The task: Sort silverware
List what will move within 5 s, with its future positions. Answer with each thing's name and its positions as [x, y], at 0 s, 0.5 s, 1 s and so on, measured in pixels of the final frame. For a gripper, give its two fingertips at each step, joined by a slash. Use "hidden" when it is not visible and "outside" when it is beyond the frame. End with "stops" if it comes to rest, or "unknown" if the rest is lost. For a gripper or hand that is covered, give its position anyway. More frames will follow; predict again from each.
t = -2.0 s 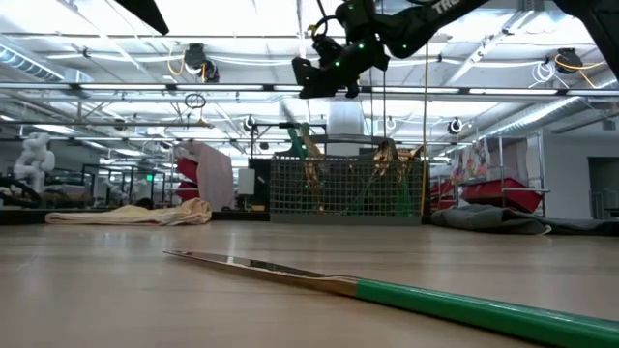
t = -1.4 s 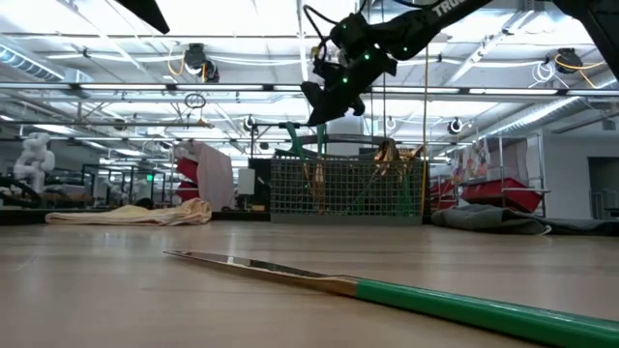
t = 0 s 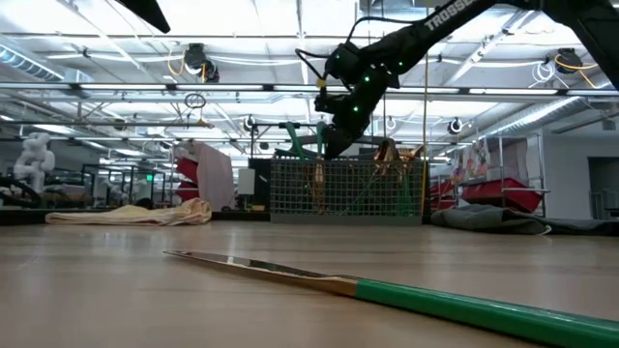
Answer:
green-handled gold knife: [322, 158] [320, 158] [320, 158] [320, 158] [320, 159] [325, 159] [326, 139] [309, 106] [322, 102] [333, 94] [313, 112]
robot's left gripper: [167, 33]/[168, 33] [167, 33]/[167, 33] [165, 34]/[165, 34] [165, 34]/[165, 34] [165, 34]/[165, 34] [165, 34]/[165, 34] [165, 34]/[165, 34] [164, 35]/[164, 35] [159, 44]/[159, 44] [160, 51]/[160, 51] [164, 48]/[164, 48]
robot's right gripper: [324, 160]/[329, 155] [324, 157]/[330, 153] [321, 152]/[325, 147] [322, 159]/[326, 155] [330, 170]/[334, 163] [337, 173]/[337, 173] [328, 152]/[328, 152] [302, 111]/[302, 111] [314, 106]/[314, 106] [324, 96]/[324, 96] [304, 111]/[304, 111]

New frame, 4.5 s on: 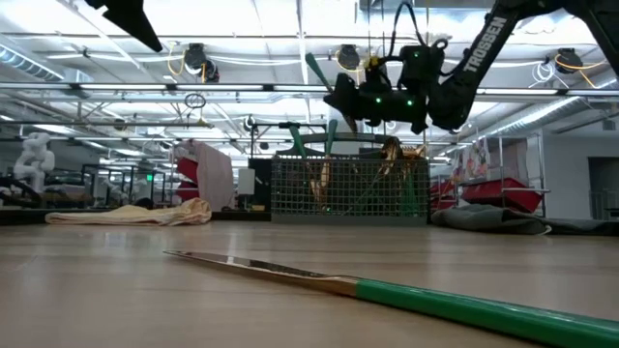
green-handled gold knife: [333, 94] [313, 112] [312, 125] [307, 110] [324, 102] [356, 103] [374, 115] [371, 132] [364, 134] [360, 139] [347, 163]
robot's right gripper: [324, 96]/[324, 96] [304, 111]/[304, 111] [304, 131]/[304, 131] [297, 112]/[297, 112] [320, 109]/[320, 109] [356, 109]/[356, 109] [377, 123]/[377, 123] [375, 130]/[375, 130] [366, 136]/[366, 136] [364, 137]/[358, 130] [366, 104]/[360, 91]

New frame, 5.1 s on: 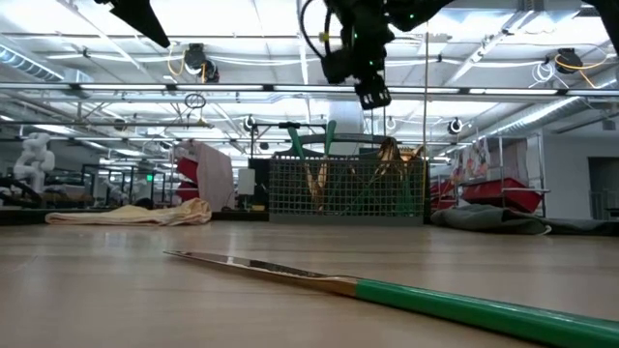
green-handled gold spoon: hidden hidden hidden hidden hidden [609, 216] [537, 143] [461, 115] [424, 108] [409, 115] [404, 128]
robot's right gripper: [363, 94]/[360, 81] [366, 48]/[372, 34] [554, 100]/[561, 98] outside outside outside [563, 132]/[563, 132] [462, 130]/[462, 130] [437, 101]/[437, 101] [406, 108]/[406, 108] [408, 126]/[408, 126]

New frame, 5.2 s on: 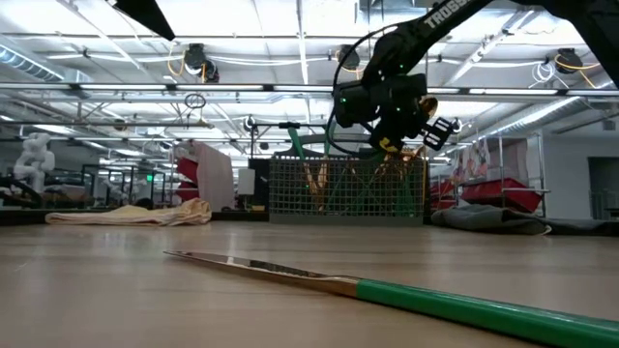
green-handled gold spoon: [402, 132] [409, 135] [409, 150] [410, 165] [410, 180] stops
robot's left gripper: [172, 39]/[173, 39] [172, 39]/[173, 39] [172, 39]/[173, 39] [173, 39]/[173, 39] [172, 39]/[172, 40] [168, 44]/[168, 44] [162, 72]/[162, 72] stops
robot's right gripper: [408, 130]/[406, 129] [411, 134]/[398, 127] [410, 132]/[397, 126] [407, 130]/[395, 123] [373, 92]/[371, 78] [436, 146]/[441, 135] [443, 166]/[452, 157] [452, 186]/[464, 181] [435, 192]/[447, 189] [437, 210]/[448, 205] [441, 212]/[441, 212]

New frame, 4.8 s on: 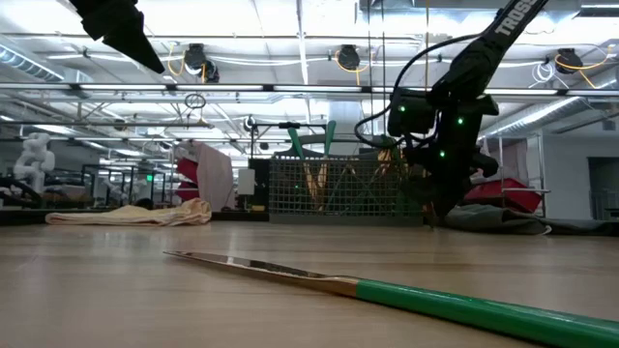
green-handled gold knife: [344, 169] [344, 169] [344, 169] [344, 169] [344, 169] [344, 169] [344, 169] [344, 169] [337, 168] [331, 166] [329, 165]
green-handled gold spoon: [410, 180] [410, 180] [410, 180] [410, 175] [410, 168] [416, 172] [417, 184] [417, 184] [411, 181] [410, 149] [416, 100]
gray cutlery basket: [346, 188] [346, 188] [346, 188] [346, 188] [346, 188] [346, 188] [346, 188] [346, 188] [338, 188] [331, 187] [329, 187]
robot's right gripper: [439, 217]/[439, 216] [442, 197]/[443, 197] [422, 198]/[439, 192] [427, 227]/[429, 226] [437, 201]/[437, 201] [441, 104]/[441, 104] [436, 147]/[445, 141] [431, 201]/[448, 195] [430, 206]/[431, 205] [434, 197]/[434, 197] [448, 139]/[448, 139]

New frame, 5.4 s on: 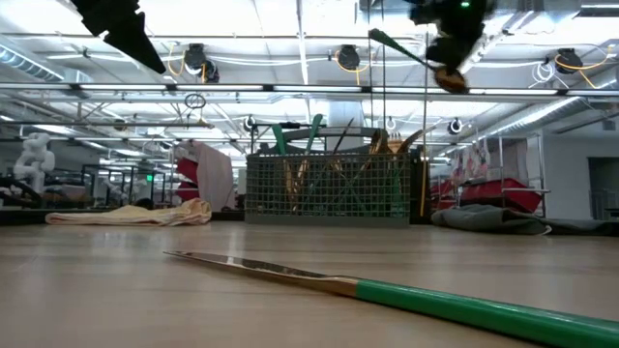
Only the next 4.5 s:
green-handled gold spoon: [420, 61] [383, 100] [381, 111] [379, 123] [361, 162] [358, 171] stops
robot's right gripper: [448, 76]/[448, 76] [395, 88]/[395, 88] [393, 89]/[393, 89] [388, 104]/[388, 104] [386, 108]/[380, 102] [355, 78]/[355, 72] [354, 169]/[354, 169] [359, 198]/[359, 198] [350, 194]/[350, 194] [351, 194]/[351, 194]

